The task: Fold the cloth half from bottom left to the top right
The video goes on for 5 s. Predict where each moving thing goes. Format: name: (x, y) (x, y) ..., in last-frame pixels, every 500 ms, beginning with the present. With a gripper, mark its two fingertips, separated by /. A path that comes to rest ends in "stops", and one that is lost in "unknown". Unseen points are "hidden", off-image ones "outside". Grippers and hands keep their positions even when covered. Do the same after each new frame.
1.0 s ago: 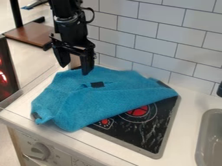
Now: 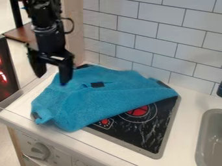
blue cloth: (96, 95) (96, 95) (96, 95) (96, 95) (95, 95) (96, 95) (97, 95) (104, 92) (112, 89) (115, 88) (116, 88)
black robot gripper: (40, 77)/(63, 85) (25, 90)/(50, 98) (11, 103)/(36, 112) (17, 108)/(35, 115) (24, 113)/(33, 117) (29, 112)/(35, 114) (33, 105)/(38, 107) (59, 91)/(64, 92) (84, 76)/(90, 78) (99, 74)/(105, 76) (105, 80)/(112, 82)

